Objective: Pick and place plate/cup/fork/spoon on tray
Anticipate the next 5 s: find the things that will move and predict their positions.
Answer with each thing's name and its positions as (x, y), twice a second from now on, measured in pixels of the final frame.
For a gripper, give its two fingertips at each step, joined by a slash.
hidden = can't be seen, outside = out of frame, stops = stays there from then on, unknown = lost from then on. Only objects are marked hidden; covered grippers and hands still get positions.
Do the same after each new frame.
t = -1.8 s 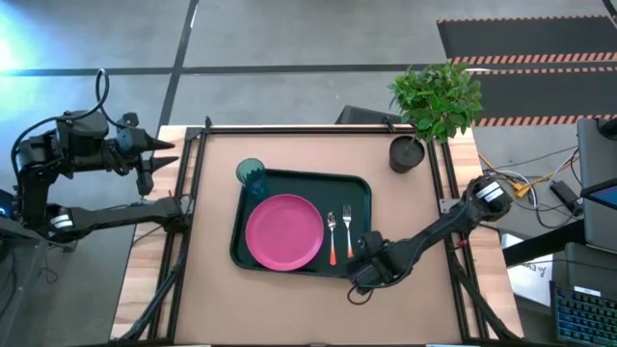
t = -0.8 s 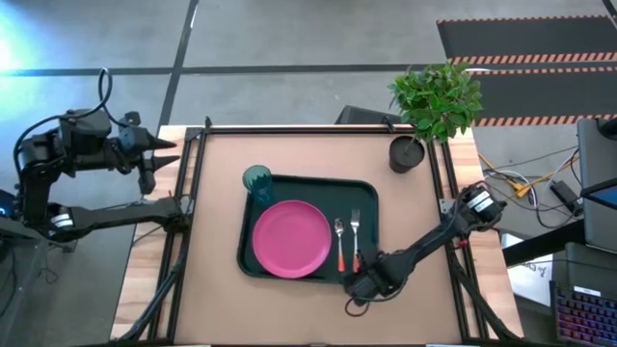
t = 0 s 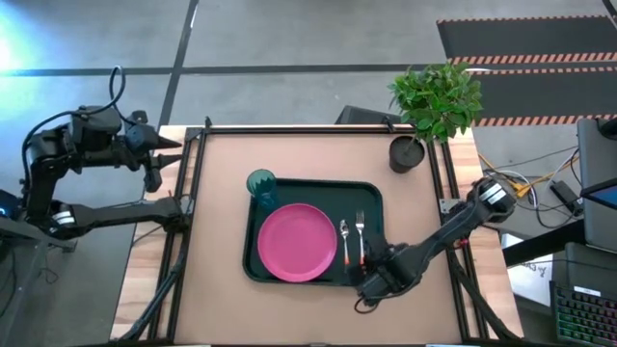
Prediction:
robot's left gripper: (183, 147)/(186, 155) (194, 136)/(195, 138) (224, 158)/(224, 158) (246, 152)/(246, 152) (262, 150)/(262, 150) (268, 154)/(268, 154) (266, 168)/(266, 168) (265, 177)/(265, 177) (264, 174)/(264, 174) (268, 161)/(268, 161) (268, 168)/(268, 168)
robot's right gripper: (368, 261)/(368, 261) (338, 224)/(338, 224) (337, 219)/(337, 219) (337, 222)/(337, 222) stops

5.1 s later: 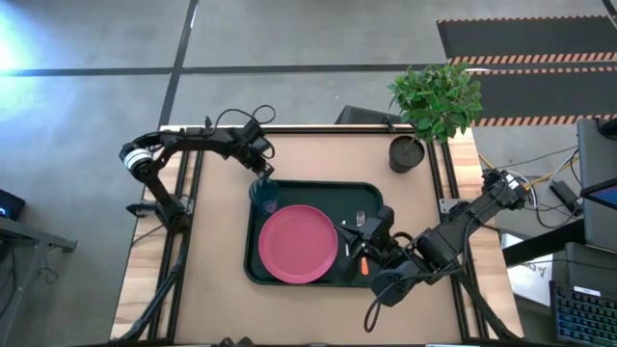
translucent teal cup: (264, 197) (264, 200) (263, 204) stops
robot's left gripper: (267, 169)/(267, 169) (269, 181)/(269, 181) (269, 186)/(269, 186) (270, 184)/(270, 184) (255, 165)/(255, 165) (222, 160)/(222, 160) (199, 159)/(199, 159) (198, 162)/(198, 162) (202, 164)/(202, 164) (232, 176)/(232, 176) (242, 175)/(242, 175)
robot's right gripper: (335, 226)/(335, 226) (335, 226)/(335, 226) (335, 227)/(335, 227) (335, 228)/(335, 228) (341, 227)/(341, 226) (356, 218)/(356, 218) (374, 209)/(374, 209) (336, 220)/(336, 220) (282, 225)/(282, 225) (288, 218)/(288, 218) (293, 225)/(293, 225)

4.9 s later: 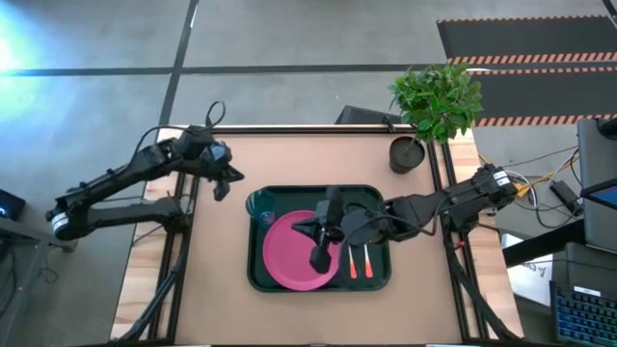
translucent teal cup: (261, 207) (261, 207) (261, 207) (261, 207) (261, 207) (265, 205) (268, 203) (269, 200) stops
robot's left gripper: (242, 176)/(242, 176) (247, 166)/(247, 166) (245, 171)/(246, 175) (242, 182)/(242, 190) (253, 187)/(252, 195) (264, 191)/(264, 191) (266, 185)/(266, 185) (269, 182)/(269, 183) (270, 179)/(270, 182) (265, 165)/(265, 168) (247, 172)/(247, 176)
robot's right gripper: (293, 225)/(293, 225) (294, 225)/(294, 225) (299, 225)/(299, 225) (309, 223)/(309, 223) (312, 228)/(312, 228) (313, 230)/(313, 230) (313, 230)/(313, 230) (313, 231)/(313, 231) (314, 232)/(314, 232) (329, 218)/(329, 218) (369, 222)/(369, 222)

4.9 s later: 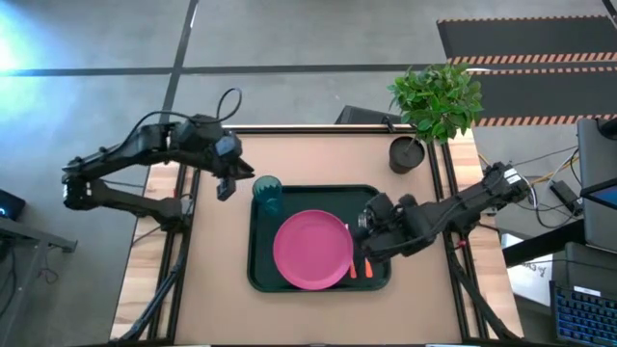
robot's left gripper: (249, 170)/(250, 174) (241, 178)/(241, 181) (239, 177)/(239, 180) (237, 176)/(237, 180) (234, 176)/(234, 179) (211, 175)/(210, 178) (196, 183)/(196, 186) (192, 195)/(191, 198) (204, 198)/(203, 202) (218, 192)/(218, 196) (238, 203)/(237, 206)
robot's right gripper: (371, 216)/(371, 216) (357, 222)/(357, 222) (347, 221)/(347, 221) (334, 224)/(334, 224) (338, 217)/(339, 217) (351, 205)/(351, 205) (360, 212)/(360, 212) (376, 254)/(376, 254) stops

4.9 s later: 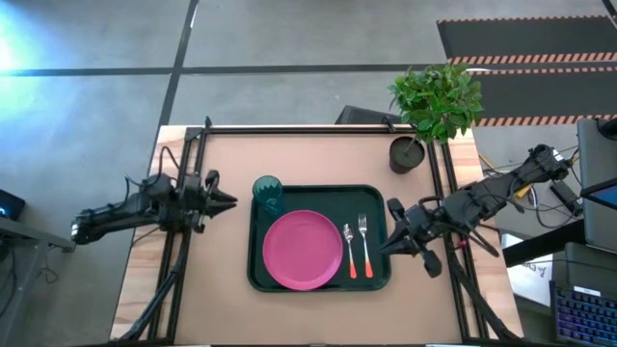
robot's left gripper: (236, 201)/(235, 204) (239, 217)/(237, 220) (242, 211)/(241, 214) (242, 213)/(241, 216) stops
robot's right gripper: (378, 254)/(378, 254) (381, 252)/(381, 252) (380, 243)/(380, 243) (379, 246)/(379, 246) (400, 247)/(400, 247) (400, 242)/(400, 242) (390, 245)/(390, 245) (386, 239)/(386, 239) (387, 240)/(387, 240) (381, 241)/(381, 241) (380, 243)/(380, 243)

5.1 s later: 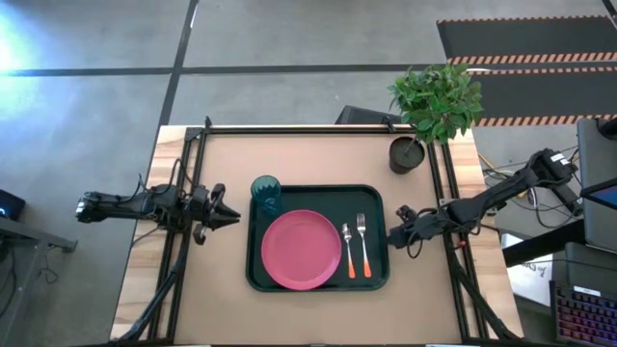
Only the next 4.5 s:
robot's right gripper: (381, 242)/(381, 242) (383, 242)/(383, 242) (374, 227)/(374, 227) (389, 229)/(389, 229) (396, 216)/(396, 216) (411, 217)/(411, 217) (404, 227)/(404, 227) (389, 212)/(389, 212) (389, 210)/(389, 210) (385, 214)/(385, 214)

